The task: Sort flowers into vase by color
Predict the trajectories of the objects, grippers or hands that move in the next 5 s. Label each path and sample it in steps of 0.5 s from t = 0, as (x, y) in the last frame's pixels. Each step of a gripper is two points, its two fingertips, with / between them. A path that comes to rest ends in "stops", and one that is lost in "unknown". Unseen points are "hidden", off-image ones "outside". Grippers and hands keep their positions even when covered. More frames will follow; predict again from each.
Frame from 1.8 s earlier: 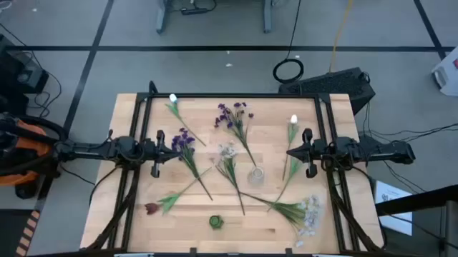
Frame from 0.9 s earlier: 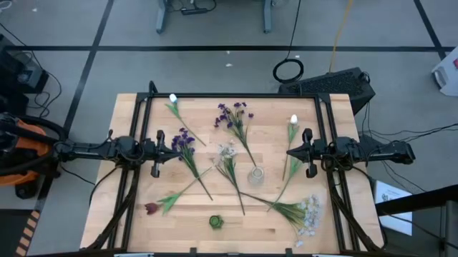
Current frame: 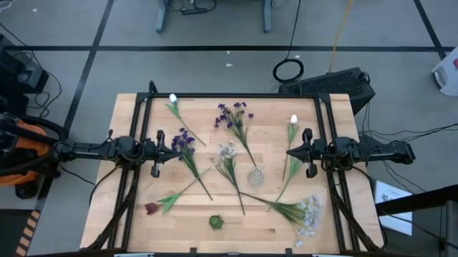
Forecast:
white flower bunch: (228, 166) (228, 166) (228, 166) (228, 166) (228, 166) (228, 166) (228, 166) (228, 166) (228, 166) (227, 167) (230, 140)
robot's left gripper: (181, 155)/(180, 156) (181, 155)/(180, 156) (180, 153)/(180, 154) (179, 136)/(179, 136) (203, 136)/(203, 136) (221, 143)/(221, 143) (224, 149)/(224, 149) (222, 160)/(230, 161) (225, 172)/(234, 172) (227, 172)/(230, 172) (226, 152)/(227, 152)

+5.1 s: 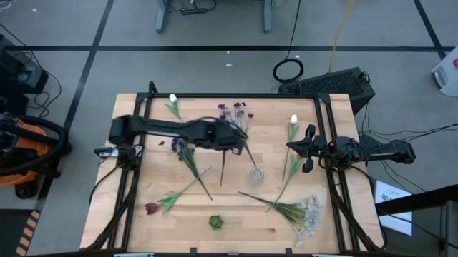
white flower bunch: (230, 133) (233, 131) (213, 172) (176, 186) (191, 199) (202, 208) (205, 209) (205, 208) (205, 200) stops
robot's left gripper: (226, 141)/(226, 142) (220, 147)/(220, 147) (210, 179)/(210, 180) (193, 198)/(193, 198) (204, 208)/(204, 208) (211, 213)/(210, 215) (213, 210)/(210, 222) (210, 210)/(206, 222) (196, 203)/(192, 215) (183, 196)/(178, 209) (172, 161)/(172, 168)

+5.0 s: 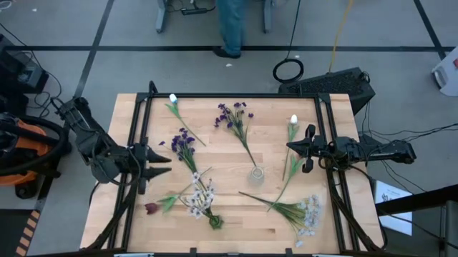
red tulip: (292, 172) (292, 172) (292, 172) (292, 172) (292, 172) (293, 168) (293, 163) (294, 158) (280, 144) (266, 129) (257, 143)
robot's left gripper: (172, 161)/(172, 168) (173, 157)/(173, 157) (169, 156)/(169, 156) (185, 168)/(185, 168) (191, 159)/(191, 159) (190, 165)/(190, 165) (191, 163)/(191, 163) (195, 158)/(195, 158) stops
robot's right gripper: (286, 144)/(286, 144) (286, 144)/(286, 144) (286, 144)/(286, 144) (284, 131)/(284, 131) (302, 147)/(302, 147) (295, 170)/(298, 171) (291, 169)/(297, 170) (292, 155)/(293, 155) (280, 124)/(280, 124) (264, 132)/(264, 132) (252, 148)/(252, 148)

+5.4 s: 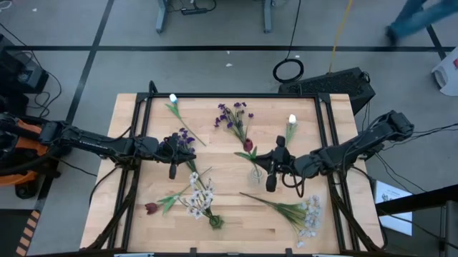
robot's left gripper: (196, 157)/(196, 157) (196, 157)/(196, 157) (196, 156)/(196, 156) (191, 144)/(191, 144) (181, 149)/(181, 149) (185, 161)/(188, 161) (190, 171)/(195, 170) (188, 170)/(193, 169) stops
robot's right gripper: (250, 159)/(250, 158) (256, 169)/(257, 165) (279, 159)/(281, 157) (289, 153)/(290, 153) (301, 148)/(301, 148) stops

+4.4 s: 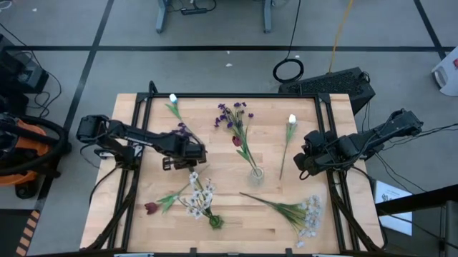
purple flower bunch: (185, 148) (185, 148) (185, 148) (184, 146) (183, 133) (182, 103) (198, 100) (202, 116) (212, 131) (237, 144) (250, 151)
robot's left gripper: (186, 166)/(191, 165) (187, 167)/(192, 166) (189, 169)/(194, 167) (188, 168)/(191, 167) (182, 157)/(183, 157) (181, 130)/(182, 130) (192, 122)/(192, 123) (218, 132)/(218, 132) (234, 151)/(233, 151) (253, 161)/(252, 162) (258, 164)/(257, 165)
robot's right gripper: (302, 147)/(302, 147) (302, 147)/(302, 146) (302, 147)/(302, 147) (300, 147)/(301, 147) (297, 148)/(298, 148) (291, 150)/(291, 150) (290, 151)/(290, 151) (289, 151)/(289, 151) (287, 153)/(287, 153) stops

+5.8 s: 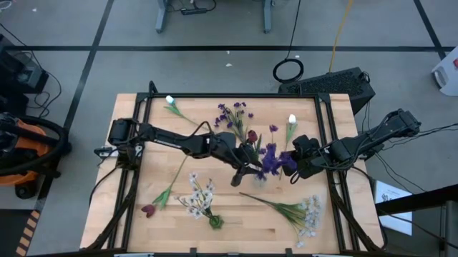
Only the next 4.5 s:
white tulip: (289, 136) (289, 136) (289, 136) (289, 136) (289, 136) (289, 136) (289, 136) (286, 140) (298, 134) (291, 137)
robot's left gripper: (264, 168)/(262, 173) (250, 160)/(248, 167) (224, 144)/(223, 151) (209, 141)/(209, 147) (209, 140)/(209, 146) (208, 143)/(209, 149) (207, 144)/(208, 150) (207, 145)/(207, 151) (205, 145)/(205, 151) (202, 148)/(202, 154)
robot's right gripper: (285, 154)/(285, 153) (286, 152)/(286, 152) (293, 140)/(293, 140) (293, 127)/(293, 127) (293, 133)/(293, 133) (289, 141)/(292, 141) (284, 142)/(289, 142) (287, 150)/(287, 150) (297, 145)/(298, 145) (289, 151)/(289, 151)

